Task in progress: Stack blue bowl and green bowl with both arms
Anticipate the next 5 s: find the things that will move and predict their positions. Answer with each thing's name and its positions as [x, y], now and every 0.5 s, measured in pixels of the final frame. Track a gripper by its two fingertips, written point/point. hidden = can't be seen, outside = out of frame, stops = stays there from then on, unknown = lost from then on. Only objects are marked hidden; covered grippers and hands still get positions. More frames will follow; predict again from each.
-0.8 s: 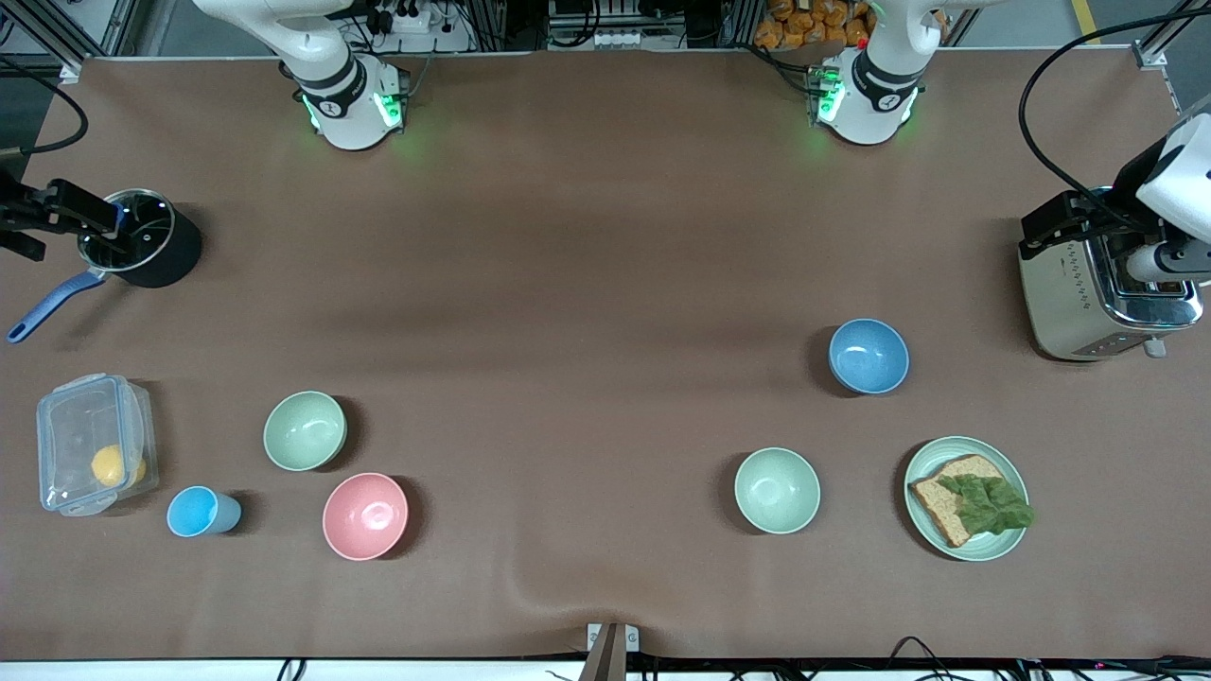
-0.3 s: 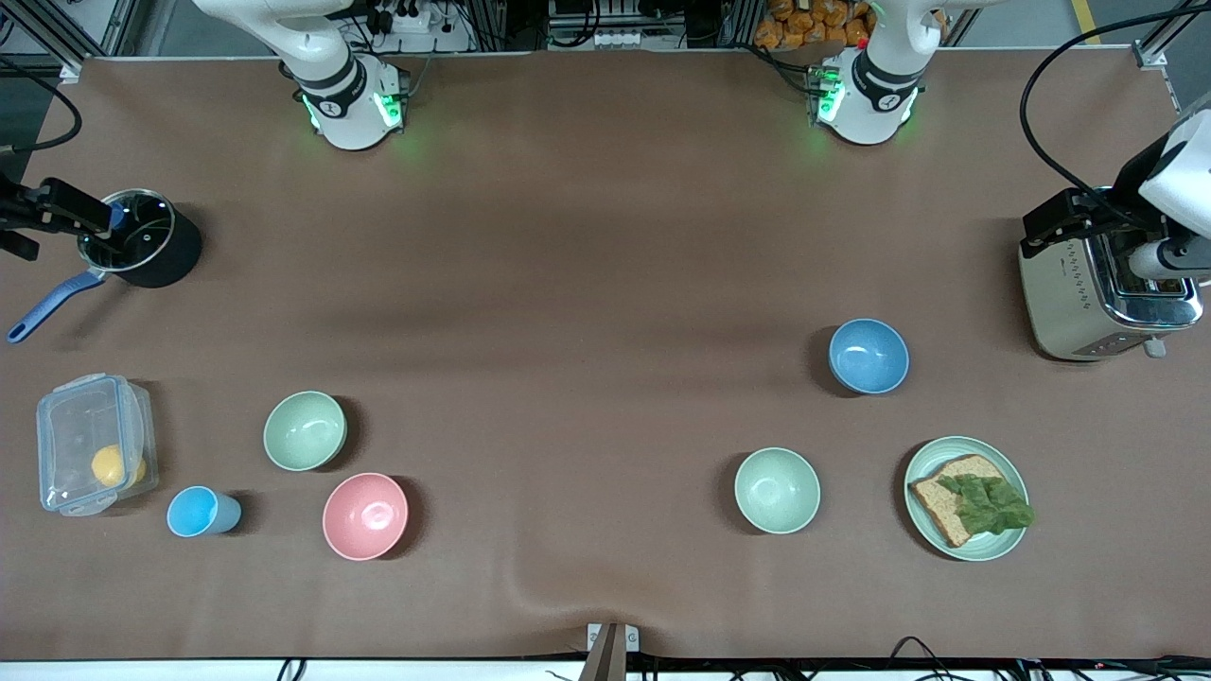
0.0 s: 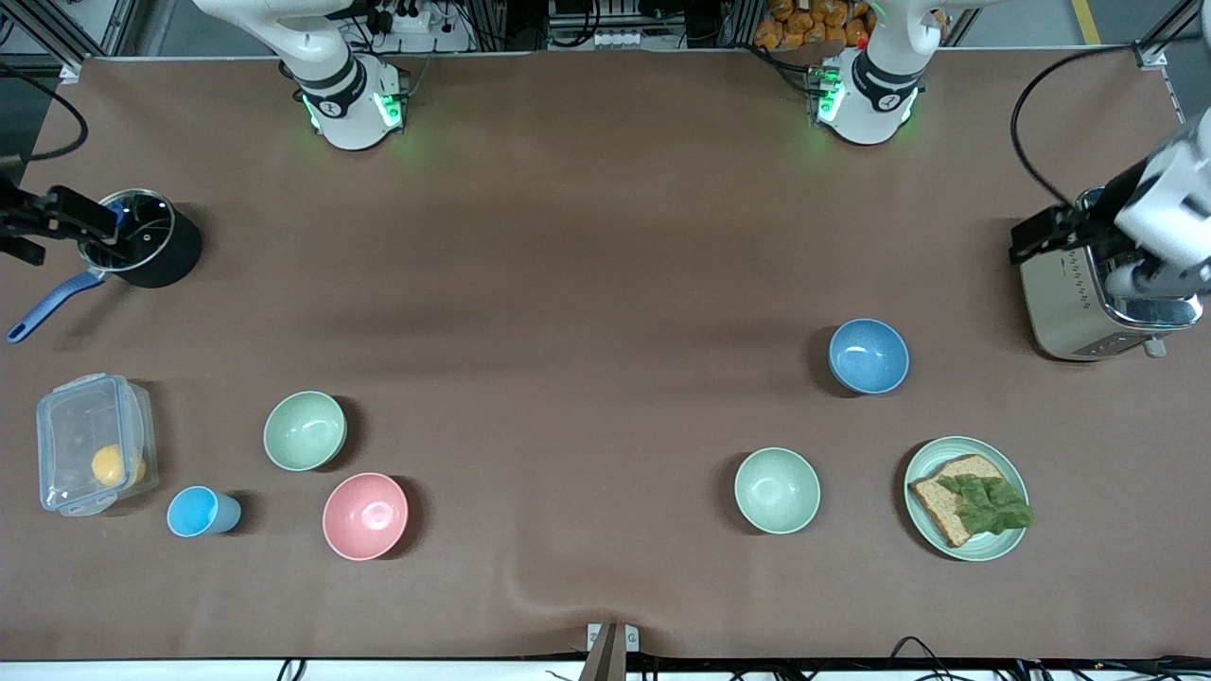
blue bowl: [869, 356] [869, 356] [869, 356] [869, 356] [869, 359] [871, 366] [873, 370] [866, 367] [848, 364] [828, 363] [758, 368]
green bowl: [305, 429] [305, 429] [305, 429] [305, 429] [312, 425] [321, 417] [388, 402] [517, 387] [585, 380] stops
robot's left gripper: [1014, 262]/[1091, 258] [944, 347]/[1004, 344] [894, 354]/[945, 351] [882, 356]/[924, 354] [896, 356]/[902, 356] [906, 369]/[909, 369] [919, 375]/[922, 375] [909, 369]/[912, 369] [881, 366]/[884, 366] [869, 366]/[872, 366] [822, 363]/[825, 362]
robot's right gripper: [49, 259]/[126, 252] [129, 339]/[194, 334] [203, 396]/[257, 394] [242, 412]/[288, 415] [275, 416]/[297, 418] [296, 417]/[300, 418] [325, 403]/[329, 402] [494, 388]/[497, 388] [578, 369]/[582, 369] [565, 365]/[575, 370] [502, 368]/[531, 403]

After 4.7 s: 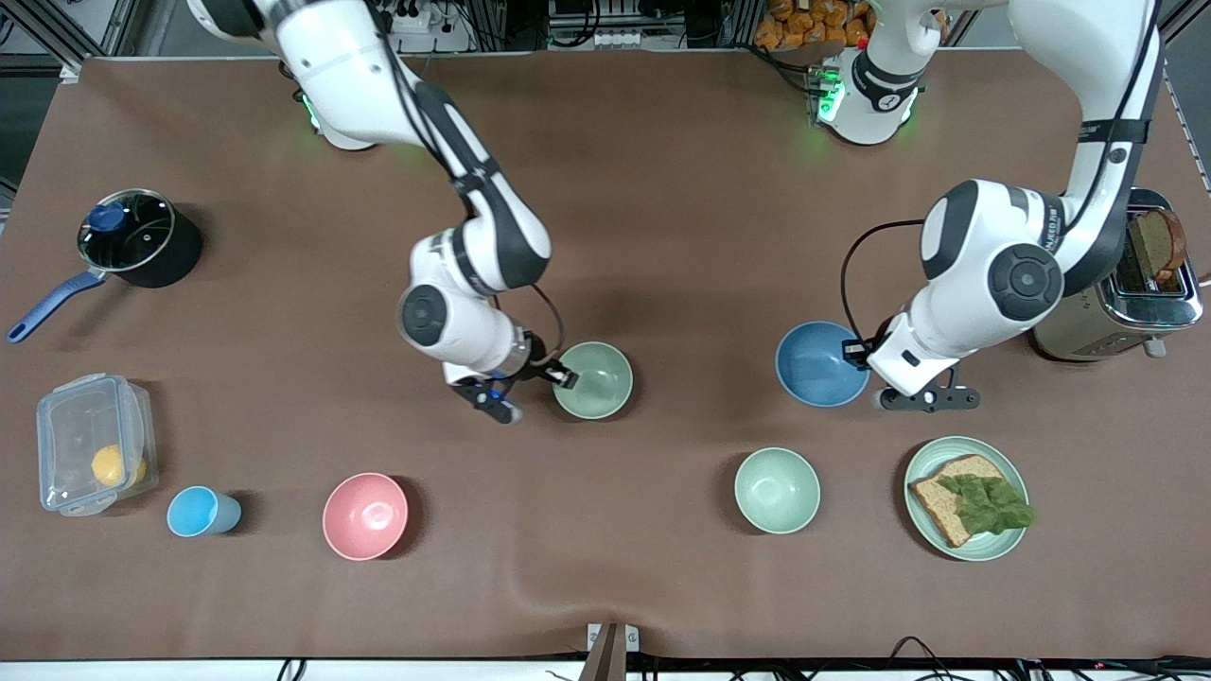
blue bowl: [821, 363] [725, 370] [628, 377] [588, 380] stops
robot's left gripper: [861, 366]/[864, 366] [779, 360]/[782, 360] [658, 363]/[661, 362] [617, 365]/[619, 364] [614, 364]/[617, 363] [616, 364]/[618, 363] [605, 369]/[628, 359] [633, 401]/[682, 378] [815, 376]/[879, 356] [959, 315]/[1033, 305] [971, 241]/[1048, 237]
robot's right gripper: [555, 366]/[575, 378] [504, 374]/[528, 416] [512, 377]/[529, 421] [512, 380]/[528, 424] [518, 382]/[533, 426] [539, 376]/[552, 420] [547, 373]/[560, 417] [546, 376]/[561, 419] [448, 392]/[479, 429] [266, 386]/[313, 411] [176, 327]/[241, 340]

